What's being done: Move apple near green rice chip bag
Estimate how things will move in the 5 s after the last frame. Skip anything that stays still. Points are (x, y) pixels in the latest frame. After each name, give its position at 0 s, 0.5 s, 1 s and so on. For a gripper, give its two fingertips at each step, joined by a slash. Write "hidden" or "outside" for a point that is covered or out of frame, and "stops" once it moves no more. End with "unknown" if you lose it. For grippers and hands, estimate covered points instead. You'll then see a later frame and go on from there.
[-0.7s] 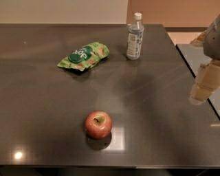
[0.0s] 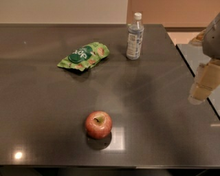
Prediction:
red apple: (99, 125) (99, 125) (99, 125) (99, 125) (99, 125) (99, 125) (99, 129) (100, 121) (100, 100) (98, 76) (96, 59)
robot gripper: (195, 102)/(190, 43) (170, 109)/(160, 50) (145, 117)/(133, 59) (128, 134)/(113, 77) (120, 148)/(102, 90) (114, 156)/(94, 102) (102, 146)/(90, 116) (102, 136)/(92, 108) (100, 114)/(93, 89) (97, 88)/(93, 66) (95, 70)/(93, 51)

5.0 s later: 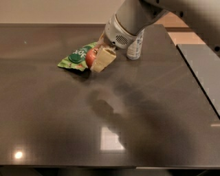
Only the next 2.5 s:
red apple: (96, 59) (99, 56) (101, 56) (103, 59) (104, 61) (105, 62)
robot gripper: (95, 70)/(93, 51) (96, 66)/(95, 48) (97, 65)/(98, 49) (99, 67)/(100, 52) (100, 69)/(101, 53) (101, 69)/(102, 54)

